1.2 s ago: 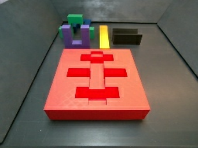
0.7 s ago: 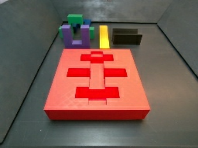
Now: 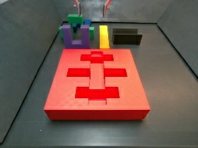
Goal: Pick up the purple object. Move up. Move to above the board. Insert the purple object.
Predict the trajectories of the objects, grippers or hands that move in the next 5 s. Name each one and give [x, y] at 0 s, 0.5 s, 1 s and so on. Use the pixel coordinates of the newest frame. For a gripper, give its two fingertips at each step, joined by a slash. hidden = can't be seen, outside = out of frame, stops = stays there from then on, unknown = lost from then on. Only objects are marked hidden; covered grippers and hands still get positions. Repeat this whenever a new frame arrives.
purple U-shaped block: [76, 37] [76, 37] [76, 37] [76, 37] [75, 37] [75, 37] [75, 36] [74, 27] [72, 16] hidden hidden
gripper: [103, 17]/[80, 16] [100, 28]/[78, 27] [95, 30]/[73, 29] [94, 33]/[73, 32] [89, 32]/[79, 32] [90, 33]/[80, 32] [89, 32]/[80, 31] [88, 29]/[79, 29] [87, 2]/[76, 1] outside outside

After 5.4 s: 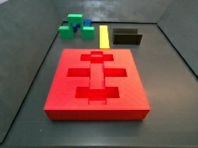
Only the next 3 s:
gripper: outside outside [119, 45]/[99, 45] [128, 69]/[108, 69] [128, 67]/[110, 68] [126, 70]/[108, 70] [122, 71]/[104, 71]

